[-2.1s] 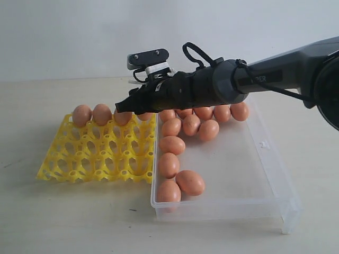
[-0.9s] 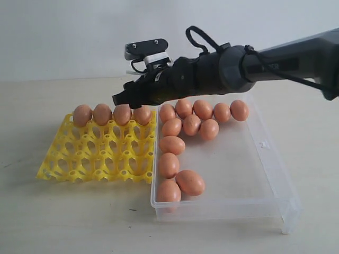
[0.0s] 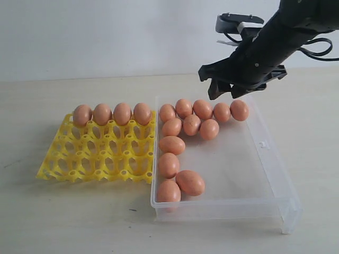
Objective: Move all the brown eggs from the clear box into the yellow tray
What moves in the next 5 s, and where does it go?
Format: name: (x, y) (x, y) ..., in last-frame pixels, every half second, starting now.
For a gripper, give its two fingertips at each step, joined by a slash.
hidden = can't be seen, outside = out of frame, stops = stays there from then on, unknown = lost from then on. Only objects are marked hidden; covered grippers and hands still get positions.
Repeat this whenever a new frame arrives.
brown egg: (190, 183) (190, 183) (190, 182) (195, 177) stops
brown egg: (184, 108) (184, 108) (185, 110) (199, 125) (206, 135) stops
brown egg: (209, 130) (209, 130) (212, 130) (235, 133) (247, 136) (243, 136) (240, 135) (239, 135) hidden hidden hidden
brown egg: (191, 125) (191, 125) (194, 126) (215, 129) (227, 130) (223, 129) (220, 128) stops
brown egg: (167, 113) (167, 113) (168, 115) (170, 121) (172, 125) (171, 124) (171, 124) hidden hidden hidden hidden
brown egg: (203, 109) (203, 109) (200, 109) (196, 110) hidden hidden hidden hidden hidden hidden hidden
brown egg: (172, 128) (172, 128) (174, 129) (182, 132) (187, 133) stops
robot's right gripper: (209, 95)/(232, 94) (209, 99)/(230, 98) (210, 105)/(229, 104) (209, 114)/(227, 113) (203, 77)/(221, 75) (104, 72)/(128, 69) (71, 108)/(93, 102) (58, 115)/(80, 108) (58, 122)/(80, 115) (54, 123)/(83, 114) (75, 123)/(75, 123)

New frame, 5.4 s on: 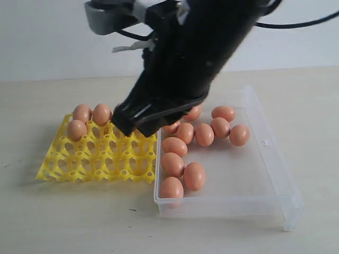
brown egg: (194, 176) (194, 176) (194, 178) hidden hidden hidden hidden hidden hidden (97, 129) (97, 129)
robot's right gripper: (142, 133)/(154, 123) (183, 139)/(209, 134) (178, 169)/(202, 165) (180, 177)/(204, 173) (151, 77)/(174, 69) (91, 88)/(115, 79) (78, 105)/(101, 98) (82, 117)/(104, 111) (77, 111)/(99, 106) (81, 123)/(103, 117) (71, 107)/(96, 101)

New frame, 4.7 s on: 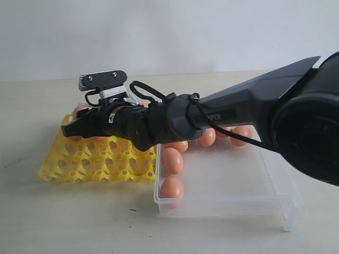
brown egg: (206, 135) (206, 135) (206, 135) (206, 135) (208, 140) (203, 152) (206, 159) (204, 157) (198, 152) stops
robot's right gripper: (79, 121)/(103, 114) (78, 105)/(87, 103) (195, 80)/(199, 79) (189, 115)/(207, 114) (192, 132)/(210, 131) (192, 144)/(213, 141) (194, 119)/(217, 115) (206, 112)/(229, 105) (209, 125)/(230, 118) (217, 126)/(239, 120) (193, 137)/(215, 133)

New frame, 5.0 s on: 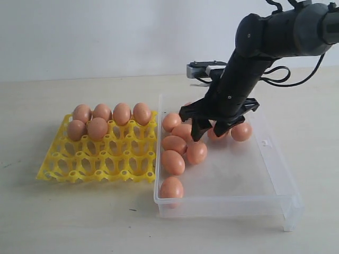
brown egg: (197, 152) (196, 153) (198, 156) (201, 154) hidden hidden hidden hidden hidden hidden (120, 129)
brown egg: (241, 131) (234, 126) hidden hidden (221, 126) stops
brown egg: (217, 131) (211, 132) hidden hidden (204, 132) stops
robot's right gripper: (193, 137)/(215, 133) (184, 152)/(207, 149) (183, 159)/(205, 156) (185, 154)/(205, 152) (151, 73)/(174, 68) (109, 98)/(131, 95) (104, 106)/(126, 104) (104, 108)/(126, 105) (106, 112)/(127, 110) (106, 114)/(127, 112) (101, 110)/(126, 107)

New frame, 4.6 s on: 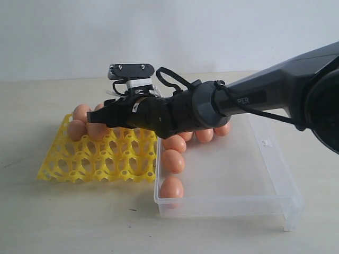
robot's right gripper: (105, 112)/(126, 109) (101, 110)/(126, 107) (114, 96)/(130, 90) (210, 104)/(232, 103) (210, 126)/(230, 124) (209, 129)/(229, 128) (211, 123)/(228, 120) (166, 63)/(189, 58) (122, 100)/(143, 95) (118, 117)/(138, 111) (121, 116)/(141, 111)

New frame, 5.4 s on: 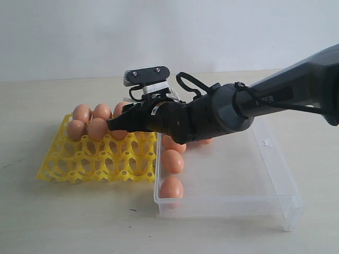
robot's right gripper: (124, 115)/(144, 110) (121, 116)/(146, 109) (117, 89)/(138, 85) (180, 75)/(196, 70) (193, 111)/(217, 110) (191, 129)/(214, 126) (192, 134)/(210, 132) (181, 79)/(200, 75) (73, 88)/(99, 79) (47, 127)/(72, 119) (47, 135)/(71, 128)

